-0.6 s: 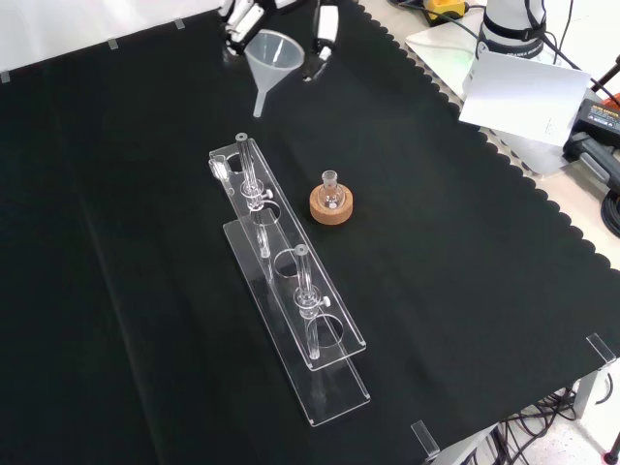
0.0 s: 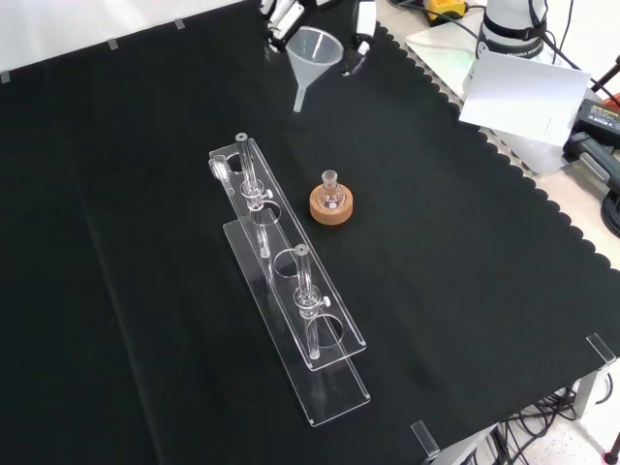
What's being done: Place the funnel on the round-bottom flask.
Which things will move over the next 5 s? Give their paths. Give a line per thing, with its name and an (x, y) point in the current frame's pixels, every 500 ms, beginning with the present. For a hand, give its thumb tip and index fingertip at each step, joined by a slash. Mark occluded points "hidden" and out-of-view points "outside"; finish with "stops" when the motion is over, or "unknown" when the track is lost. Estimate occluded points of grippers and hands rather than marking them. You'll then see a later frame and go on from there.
translucent plastic funnel: (312, 60) (320, 79) (327, 98) (335, 117) (335, 127) (335, 133) (335, 136) (334, 139) (331, 144) (327, 143) (333, 151)
white five-fingered robot hand: (347, 73)/(273, 54) (354, 91)/(282, 77) (360, 109)/(291, 100) (367, 128)/(299, 123) (367, 138)/(301, 133) (367, 143)/(302, 139) (366, 145)/(302, 141) (365, 150)/(301, 147) (362, 154)/(298, 152) (357, 153)/(294, 150) (364, 161)/(301, 160)

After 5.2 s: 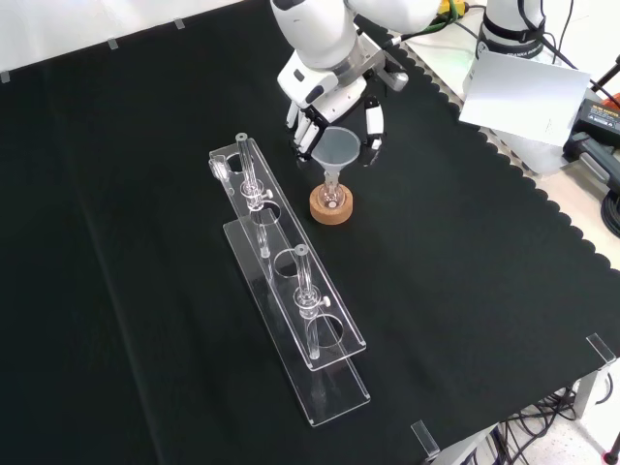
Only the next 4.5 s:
white five-fingered robot hand: (366, 164)/(302, 163) (368, 167)/(304, 166) (366, 169)/(303, 168) (366, 170)/(303, 169) (365, 171)/(302, 170) (362, 170)/(301, 169) (366, 167)/(299, 166) (374, 165)/(297, 165) (382, 160)/(295, 157) (382, 152)/(294, 146)

